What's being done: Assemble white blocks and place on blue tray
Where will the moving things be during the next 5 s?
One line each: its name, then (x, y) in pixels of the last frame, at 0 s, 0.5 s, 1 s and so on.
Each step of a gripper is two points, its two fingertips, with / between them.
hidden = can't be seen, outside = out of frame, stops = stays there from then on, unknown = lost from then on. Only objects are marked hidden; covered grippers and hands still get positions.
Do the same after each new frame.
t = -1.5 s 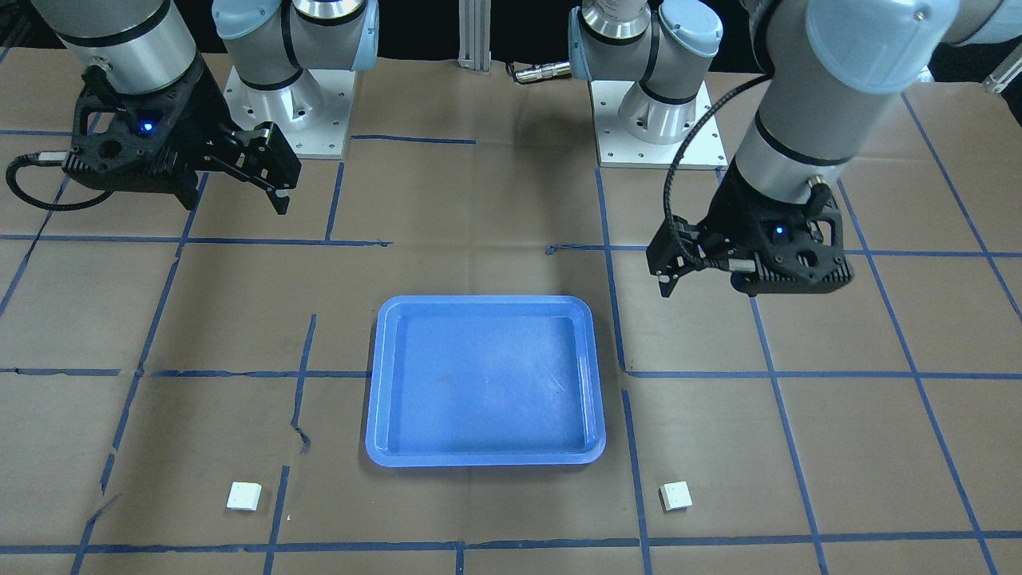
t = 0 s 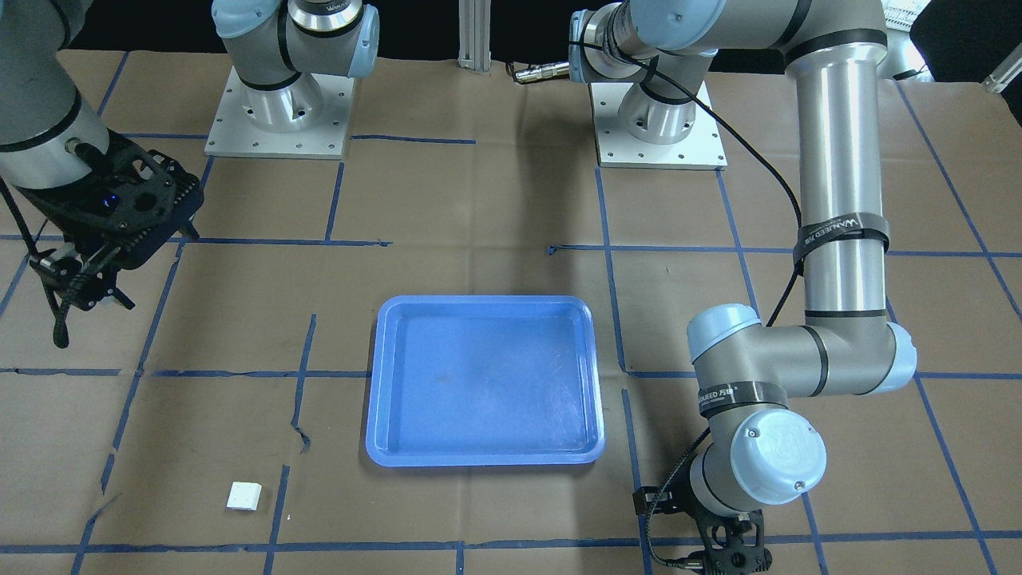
small white block: (244, 497) (244, 497) (244, 497) (244, 497) (244, 497) (244, 497) (241, 496) (234, 496) (228, 495) (251, 476) (319, 428)
robot's left gripper: (701, 504)/(644, 509) (700, 507)/(676, 508) (709, 462)/(683, 454) (633, 408)/(618, 386) (525, 377)/(522, 355) (486, 374)/(486, 353) (484, 385)/(484, 364) (483, 394)/(483, 360) (492, 372)/(486, 323) (543, 281)/(514, 231) (637, 230)/(574, 193)
robot's right gripper: (193, 239)/(132, 300) (151, 297)/(116, 373) (132, 375)/(101, 459) (162, 422)/(143, 503) (212, 441)/(198, 515) (233, 444)/(223, 513) (241, 448)/(233, 514) (244, 458)/(237, 510) (237, 478)/(233, 504) (217, 464)/(211, 492) (274, 389)/(270, 415)

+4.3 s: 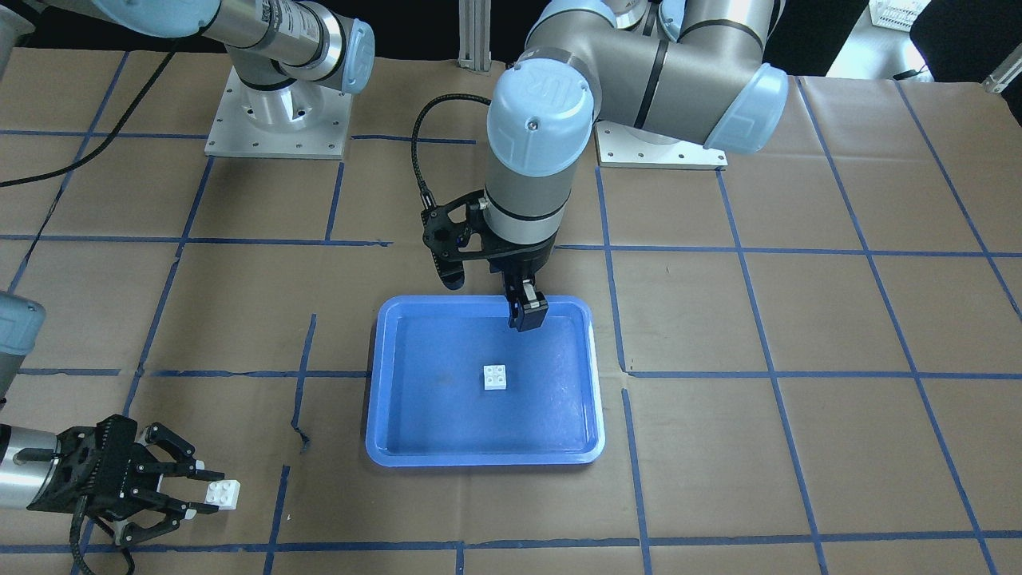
small white block: (224, 495) (292, 447) (360, 400) (402, 380) (427, 381) (451, 381) (467, 379) (474, 375) stops
robot's left gripper: (517, 319)/(499, 269) (602, 241)/(553, 195) (692, 233)/(614, 215) (733, 238)/(654, 240) (731, 229)/(652, 232) stops
robot's right gripper: (222, 478)/(217, 505) (240, 418)/(235, 445) (341, 370)/(338, 395) (436, 366)/(432, 388) (460, 370)/(457, 391) (461, 372)/(458, 392) (466, 368)/(463, 389) (474, 364)/(472, 384) stops

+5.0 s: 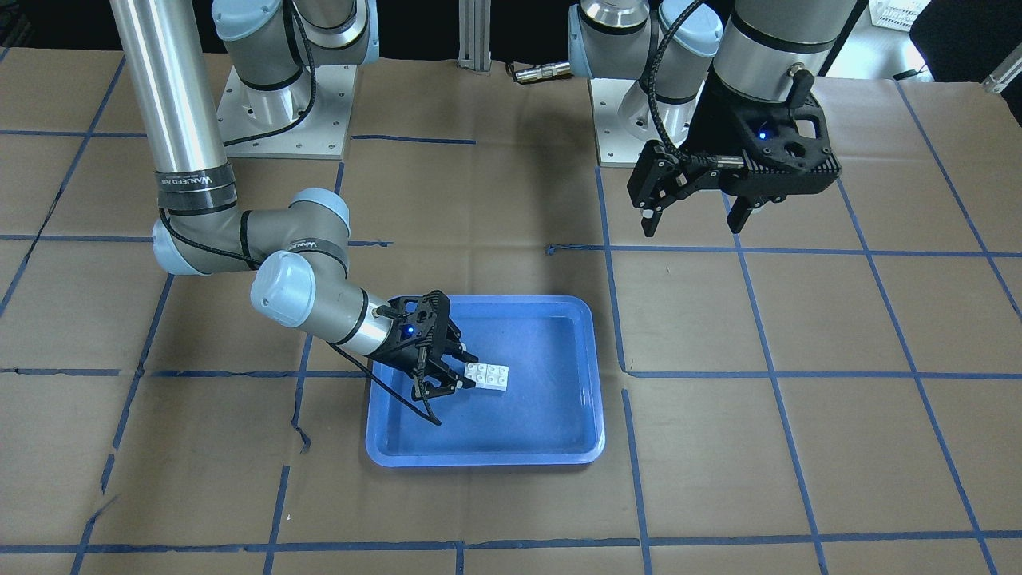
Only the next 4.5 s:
robot's right gripper: (475, 363)/(472, 383) (475, 363)/(472, 384) (475, 362)/(472, 385) (475, 352)/(471, 392) (471, 348)/(459, 403) (439, 335)/(411, 389) (392, 331)/(340, 375) (357, 306)/(288, 329) (326, 244)/(250, 251) (288, 200)/(207, 201)

